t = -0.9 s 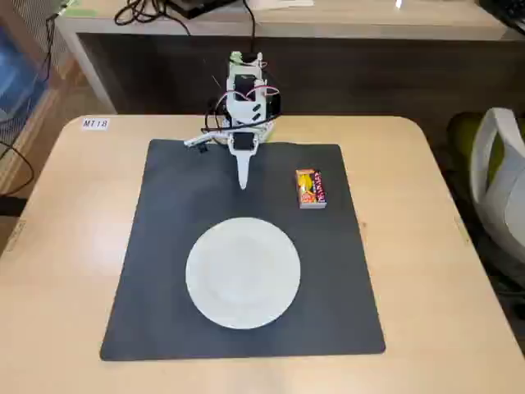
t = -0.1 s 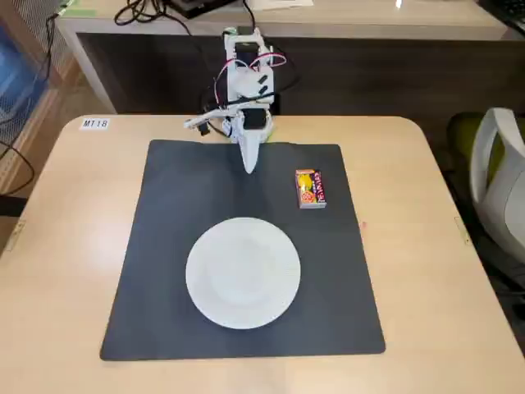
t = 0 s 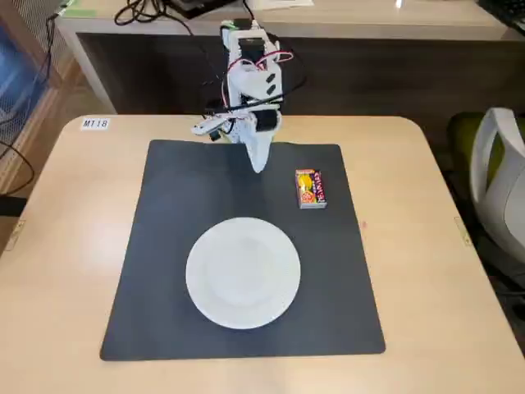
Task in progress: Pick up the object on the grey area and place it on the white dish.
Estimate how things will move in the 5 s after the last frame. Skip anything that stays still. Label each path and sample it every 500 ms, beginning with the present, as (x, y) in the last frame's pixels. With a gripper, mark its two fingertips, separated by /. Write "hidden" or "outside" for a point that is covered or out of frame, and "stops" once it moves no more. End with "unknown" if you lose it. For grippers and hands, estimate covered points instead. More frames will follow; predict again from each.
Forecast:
colorful candy box: (311, 189) (311, 189) (311, 189) (311, 189) (311, 189) (306, 194) (279, 221) (256, 246) (250, 259) (245, 258) (245, 258)
gripper: (260, 172)/(260, 172) (299, 171)/(299, 171) (302, 174)/(324, 176) (299, 182)/(323, 184) (297, 188)/(317, 190) (298, 195)/(313, 198) (279, 221)/(293, 230) (253, 241)/(261, 254) (247, 249)/(253, 267) (243, 238)/(245, 268) (239, 198)/(239, 198)

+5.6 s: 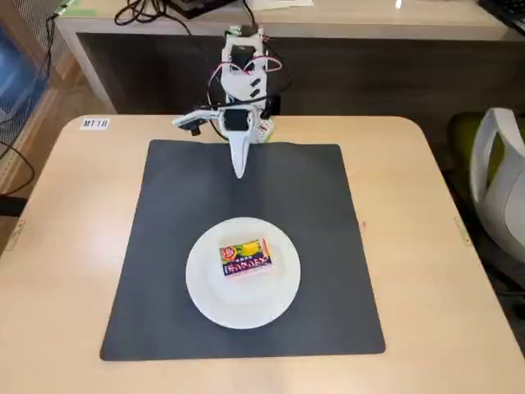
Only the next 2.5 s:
gripper: (241, 177)/(241, 177) (243, 187)/(243, 187) stops

